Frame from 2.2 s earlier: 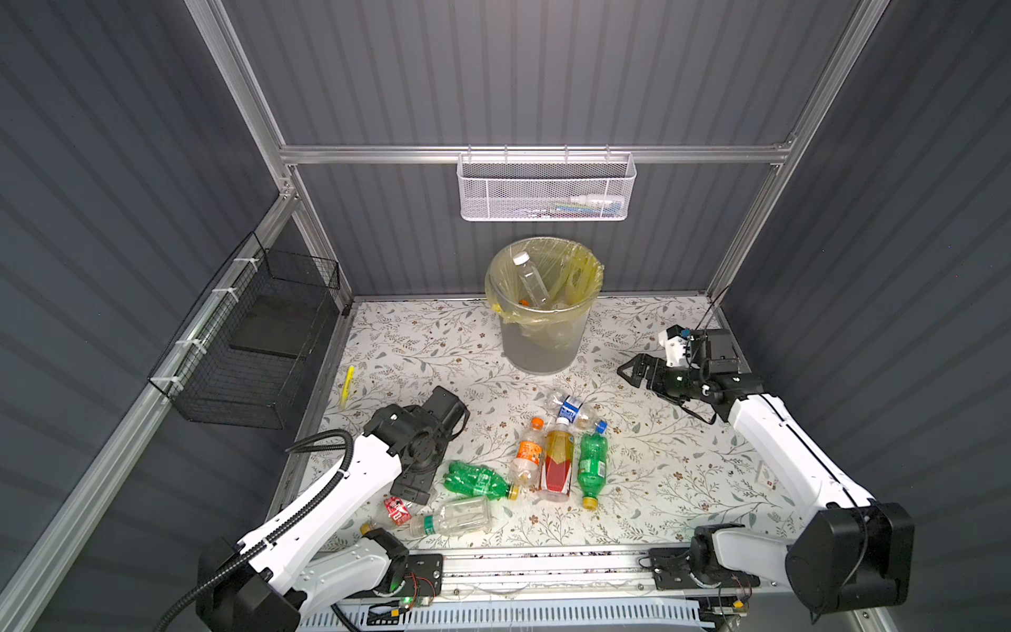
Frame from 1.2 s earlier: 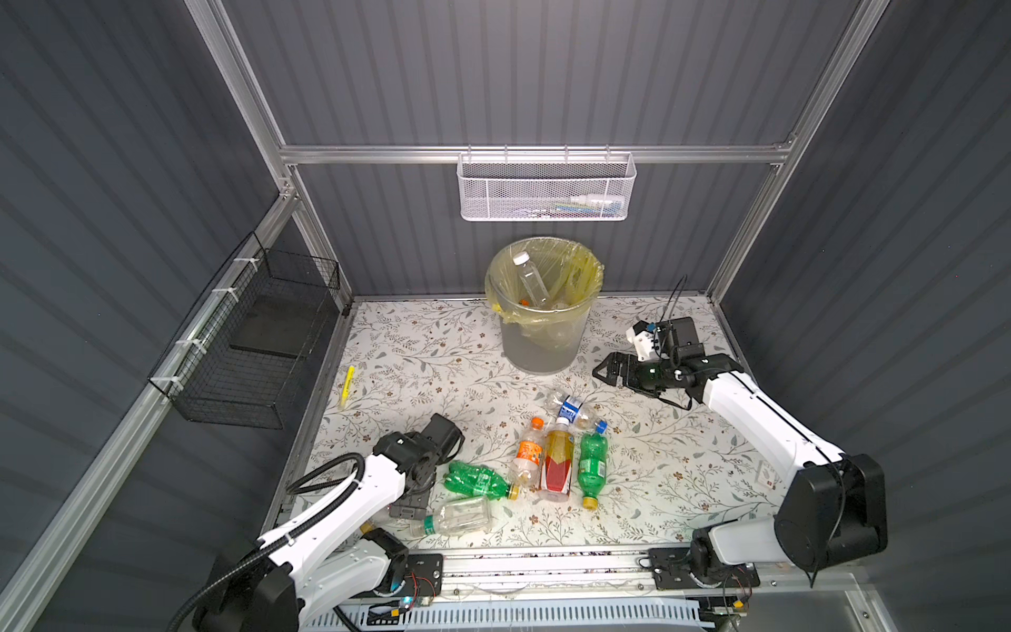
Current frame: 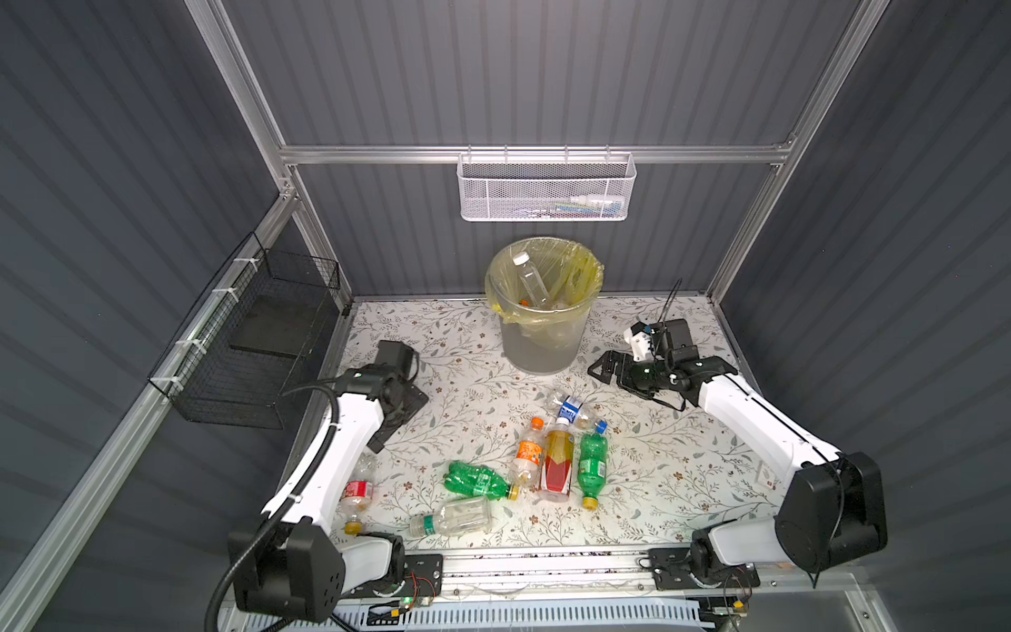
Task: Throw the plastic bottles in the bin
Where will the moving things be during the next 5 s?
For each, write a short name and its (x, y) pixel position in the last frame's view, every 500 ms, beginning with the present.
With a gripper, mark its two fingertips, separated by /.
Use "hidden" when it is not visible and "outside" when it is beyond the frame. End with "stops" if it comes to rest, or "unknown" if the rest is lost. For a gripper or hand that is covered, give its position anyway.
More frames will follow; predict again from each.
clear bottle with red label: (359, 491) (352, 496) (366, 496) (375, 496) (379, 495) (386, 488) (395, 466) (409, 432) (451, 371) (476, 349) (491, 341)
robot's left gripper: (379, 439)/(411, 406) (326, 486)/(359, 447) (335, 488)/(364, 449) (353, 488)/(386, 452) (367, 501)/(405, 471) (369, 504)/(406, 478) (387, 476)/(411, 460) (401, 446)/(422, 432) (417, 345)/(442, 337) (423, 281)/(451, 274) (460, 321)/(486, 315)
robot's right gripper: (589, 370)/(617, 381) (591, 373)/(613, 393) (592, 371)/(610, 395) (589, 373)/(608, 397) (589, 384)/(608, 409) (590, 382)/(608, 408) (592, 382)/(610, 408) (607, 369)/(632, 391) (621, 358)/(652, 374) (627, 351)/(659, 367) (620, 363)/(651, 380)

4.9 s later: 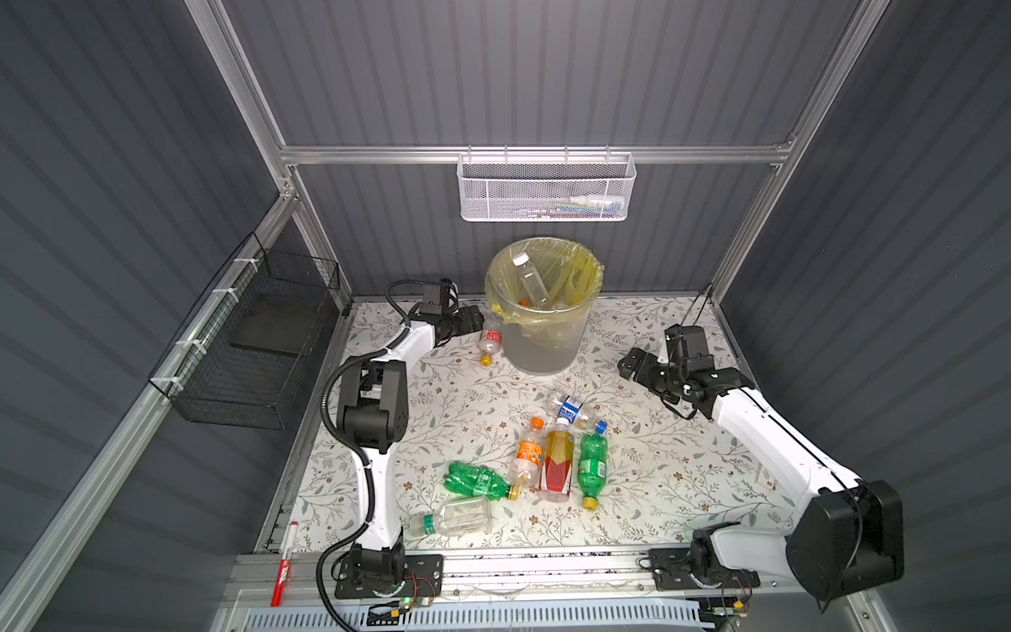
clear bottle with red label: (491, 341) (488, 341) (479, 348) (463, 338) (456, 271) (532, 224) (547, 276) (550, 286) stops
green bottle with yellow cap: (592, 469) (592, 469) (592, 469) (592, 469) (592, 469) (592, 469) (592, 469) (592, 469) (592, 469) (592, 469) (649, 397)
robot's left gripper: (458, 325)/(484, 318) (472, 330)/(497, 325) (472, 342)/(491, 335) (460, 330)/(478, 324) (424, 247)/(448, 250) (517, 202)/(552, 203) (449, 226)/(492, 224) (402, 350)/(439, 337) stops
robot's right gripper: (620, 362)/(652, 379) (616, 363)/(646, 380) (616, 365)/(646, 383) (618, 365)/(648, 383) (623, 364)/(654, 381) (624, 361)/(655, 379) (622, 376)/(655, 392) (589, 438)/(626, 446) (579, 449)/(605, 455) (582, 448)/(601, 453) (646, 378)/(665, 386)

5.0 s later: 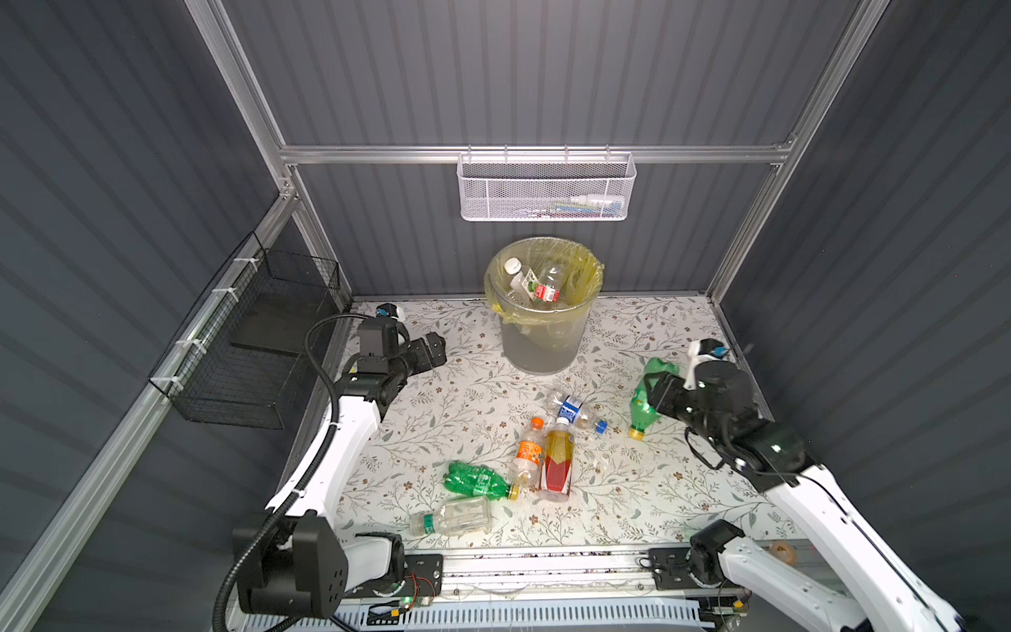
green bottle with yellow cap: (649, 397) (703, 242) (537, 294) stops
clear bottle with green neck: (455, 517) (455, 517) (455, 517) (455, 517) (455, 517) (457, 516) (459, 514) (463, 497) (474, 428) (478, 411) (477, 412)
robot's left gripper: (407, 354)/(443, 342) (421, 359)/(460, 359) (431, 378)/(469, 389) (467, 410)/(491, 446) (475, 461)/(477, 508) (476, 486)/(475, 532) (477, 502)/(478, 533) (489, 490)/(491, 515) (483, 404)/(492, 425) (494, 395)/(501, 413) (491, 391)/(502, 419)
robot's right gripper: (646, 378)/(665, 386) (693, 238)/(722, 236) (597, 250)/(638, 245) (667, 310)/(706, 322) (665, 335)/(701, 349) (662, 340)/(697, 354) (661, 341)/(696, 357) (666, 344)/(701, 361) (666, 343)/(700, 361) (659, 345)/(689, 364) (655, 348)/(685, 367)

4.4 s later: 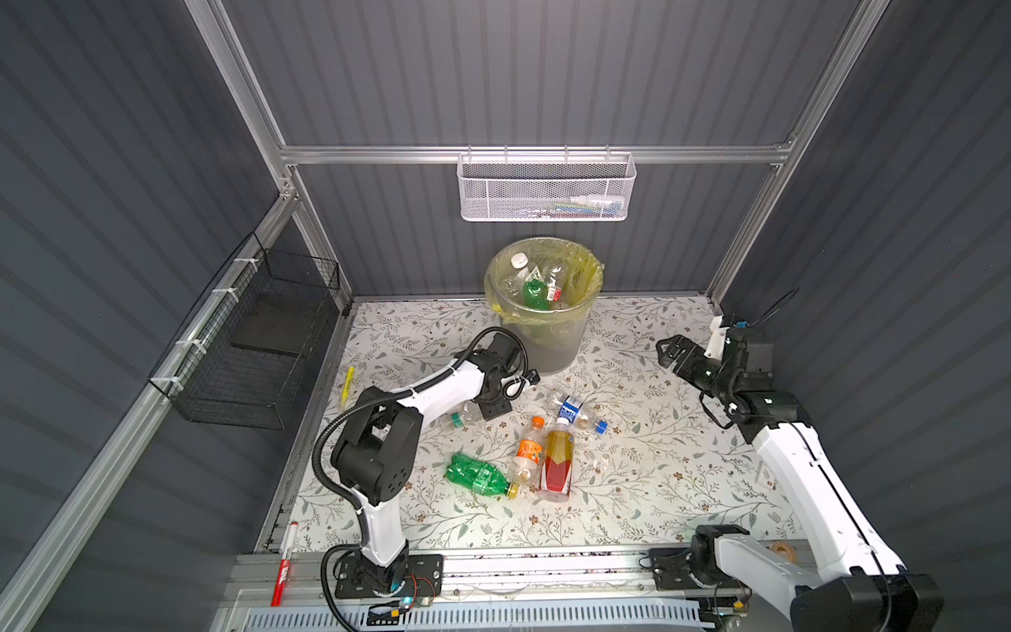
clear bottle with green neck: (479, 411) (477, 411) (476, 412) (482, 378) (498, 291) (513, 204) (523, 288) stops
robot's left gripper: (493, 395)/(500, 413) (493, 392)/(504, 420) (478, 393)/(489, 412) (477, 393)/(490, 409) (473, 310)/(494, 324) (496, 164)/(535, 188) (478, 223)/(523, 241) (413, 291)/(459, 297) (429, 318)/(470, 320) (428, 333)/(467, 333) (429, 340)/(468, 339)
robot's right gripper: (659, 343)/(690, 362) (656, 347)/(687, 367) (652, 350)/(680, 368) (647, 362)/(674, 378) (650, 363)/(679, 380) (652, 359)/(681, 375) (639, 366)/(671, 379) (591, 396)/(623, 390) (572, 401)/(599, 389) (562, 411)/(583, 399) (576, 410)/(591, 404)

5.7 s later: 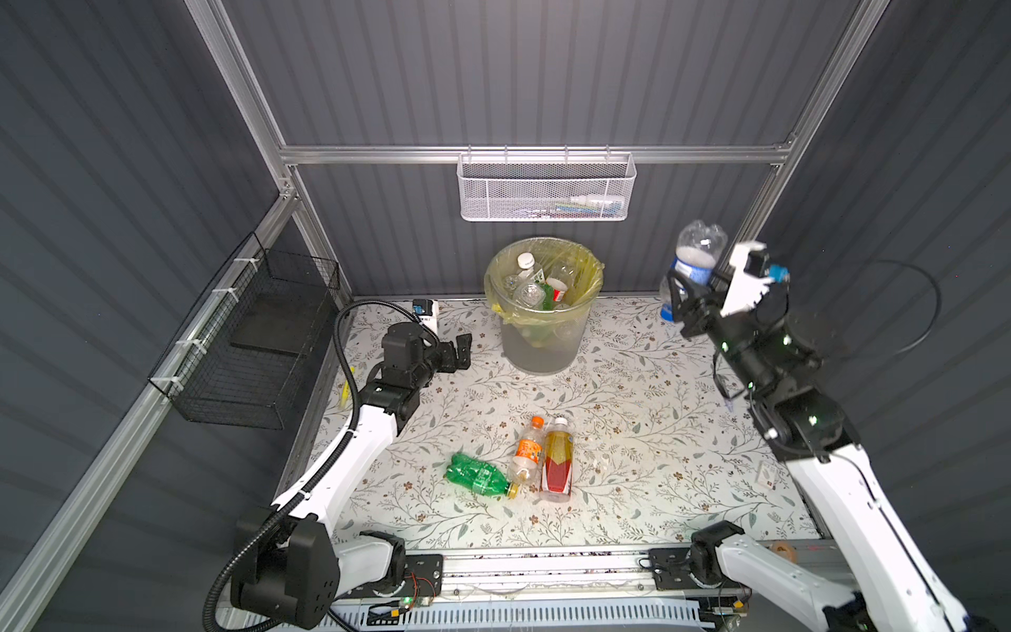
clear bottle with blue label: (692, 269) (572, 270) (565, 290) stops
yellow and red bottle with white cap: (558, 460) (558, 460) (558, 460) (558, 460) (558, 460) (558, 460) (561, 459) (570, 454) (619, 391) (642, 260) (596, 219)
robot's left gripper: (431, 335)/(470, 337) (435, 340)/(473, 341) (439, 342)/(476, 343) (448, 320)/(484, 321) (463, 332)/(496, 331) (449, 350)/(485, 348) (436, 352)/(474, 348) (432, 355)/(470, 351) (431, 358)/(469, 354) (433, 357)/(470, 352) (433, 409)/(471, 397)
robot's right gripper: (668, 276)/(694, 270) (575, 273)/(609, 263) (610, 274)/(644, 270) (595, 327)/(626, 326) (595, 350)/(624, 354) (563, 423)/(596, 423) (543, 461)/(579, 457) (555, 459)/(577, 457) (601, 402)/(621, 405) (659, 288)/(687, 285) (576, 248)/(619, 240)

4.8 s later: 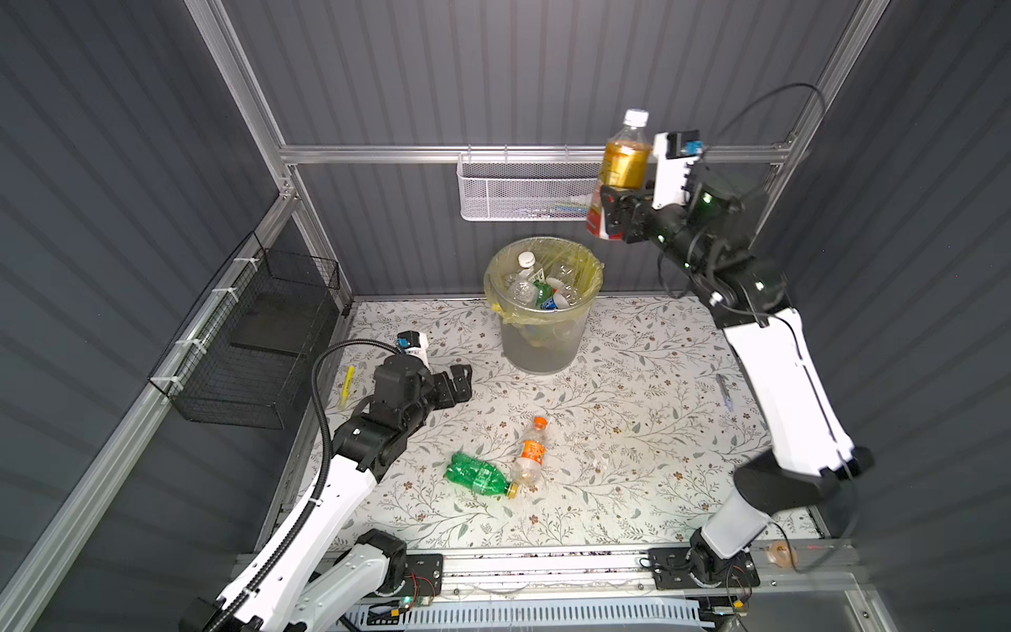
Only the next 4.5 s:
yellow and red bottle with white cap: (619, 177) (569, 268) (559, 286) stops
crumpled green bottle: (479, 476) (479, 476) (479, 476) (480, 475) (486, 467) (484, 446) (487, 387) (496, 272) (558, 257) (564, 262)
robot's left gripper: (432, 378)/(471, 370) (433, 429)/(469, 410) (451, 474)/(483, 446) (464, 490)/(494, 462) (471, 475)/(488, 462) (470, 458)/(480, 452) (472, 399)/(484, 395) (479, 252)/(496, 255) (519, 227)/(561, 232) (396, 271)/(444, 264)
robot's right gripper: (602, 195)/(644, 189) (613, 262)/(657, 258) (633, 310)/(673, 315) (639, 325)/(676, 334) (639, 332)/(675, 342) (639, 335)/(674, 346) (640, 339)/(675, 350) (644, 354)/(679, 366) (649, 354)/(684, 366) (622, 376)/(657, 385)

